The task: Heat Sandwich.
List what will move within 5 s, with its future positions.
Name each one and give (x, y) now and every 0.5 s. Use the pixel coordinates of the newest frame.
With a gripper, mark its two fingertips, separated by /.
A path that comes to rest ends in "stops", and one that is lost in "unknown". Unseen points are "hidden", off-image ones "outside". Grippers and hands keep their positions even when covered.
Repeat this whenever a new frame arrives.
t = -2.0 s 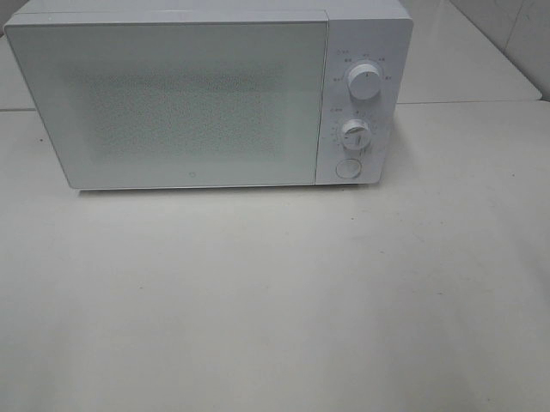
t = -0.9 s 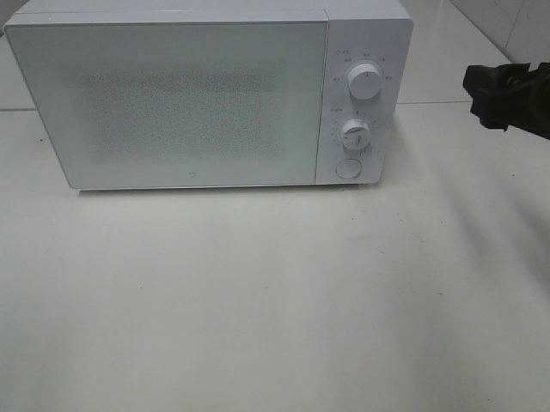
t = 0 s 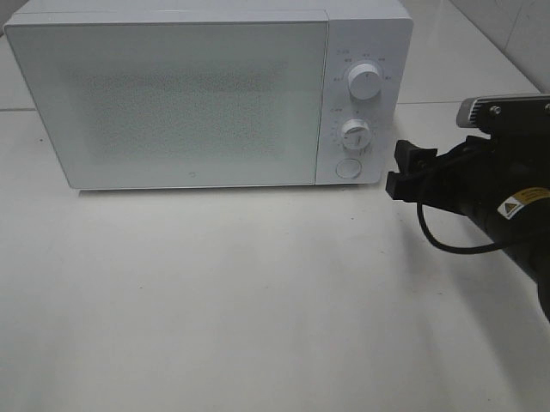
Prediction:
black robot gripper: (411, 159)/(418, 159) (385, 187)/(392, 187) (389, 186)/(395, 189) (400, 186)/(402, 192) (396, 184)/(398, 191) (389, 181)/(390, 187) (382, 178)/(383, 184) (360, 176)/(361, 182) (342, 175)/(343, 181) (345, 169)/(346, 175) (344, 166)/(345, 172)

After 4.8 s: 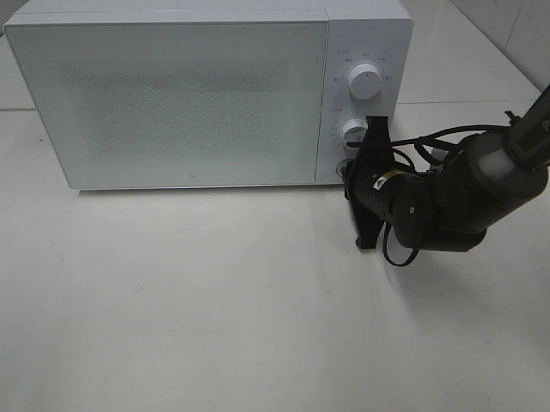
white microwave door: (176, 105) (176, 105) (176, 105) (168, 125) (150, 151) (98, 187) (82, 197) stops
black robot gripper: (344, 167)/(345, 173) (345, 165)/(345, 171) (347, 163)/(348, 169) (344, 163)/(345, 169) (341, 163)/(342, 169) (341, 163)/(342, 169) (341, 164)/(342, 170) (342, 171)/(343, 177) (342, 183)/(343, 189) (341, 203)/(343, 209) (338, 219)/(341, 225)

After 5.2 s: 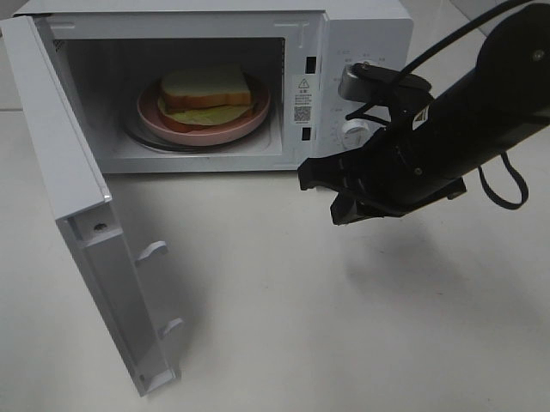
black robot gripper: (333, 217)/(336, 224) (345, 232)/(350, 235) (343, 232)/(347, 244) (342, 208)/(352, 241) (341, 185)/(357, 239) (287, 156)/(303, 210) (253, 138)/(267, 188) (226, 124)/(238, 171) (211, 120)/(219, 166) (201, 120)/(206, 164) (198, 127)/(203, 163)

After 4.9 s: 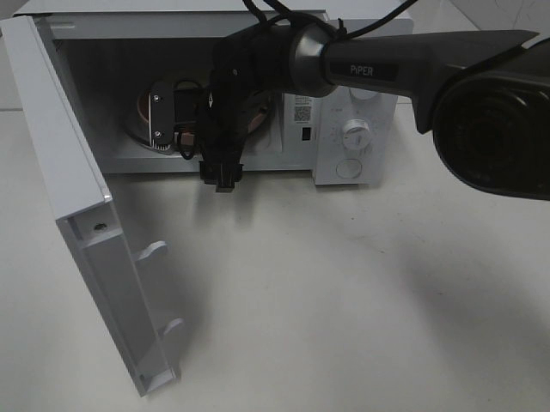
pink plate with sandwich: (204, 106) (204, 110) (209, 110) (212, 110) (211, 115) (210, 123) (207, 127) (206, 129) (212, 135) (242, 145) (277, 157)
black robot gripper: (198, 124)/(203, 167) (201, 137)/(202, 147) (205, 139)/(206, 147) (209, 138)/(210, 147) (213, 143)/(214, 152) (217, 150)/(217, 159) (220, 153)/(221, 162) (228, 156)/(229, 165) (246, 162)/(247, 171) (285, 174)/(287, 183) (328, 187)/(330, 197)

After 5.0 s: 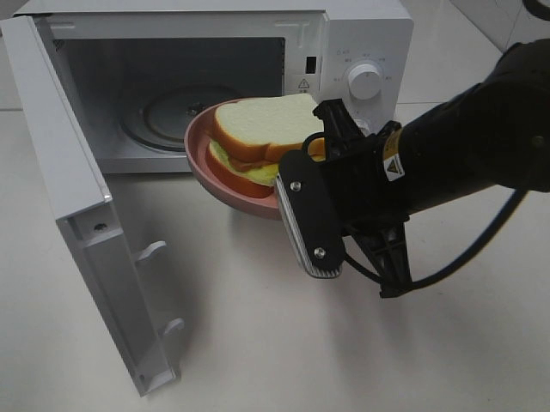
pink plate with sandwich: (277, 157) (317, 185) (363, 192) (422, 195) (494, 186) (543, 191) (548, 200) (548, 211) (548, 225) (548, 240) (548, 252)
black robot gripper: (328, 187)/(330, 197) (378, 218)/(381, 228) (425, 224)/(428, 235) (474, 228)/(476, 239) (523, 225)/(524, 235) (548, 228)/(548, 239) (548, 230)/(548, 239) (548, 233)/(548, 241) (548, 239)/(548, 246) (548, 255)/(548, 262) (543, 267)/(538, 275)

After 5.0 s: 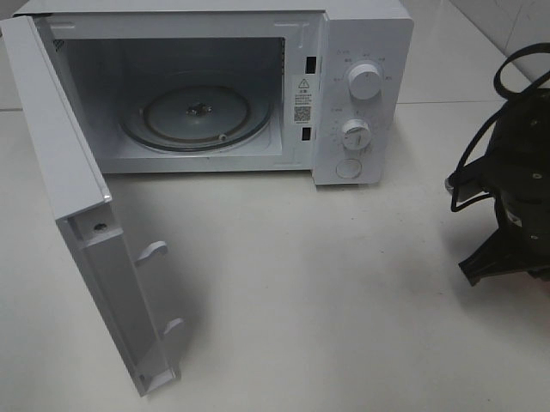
black robot gripper: (543, 267)/(538, 275) (536, 278)/(528, 287) (542, 275)/(519, 289) (532, 264)/(501, 284) (526, 236)/(490, 261) (525, 197)/(483, 219) outside outside outside outside outside

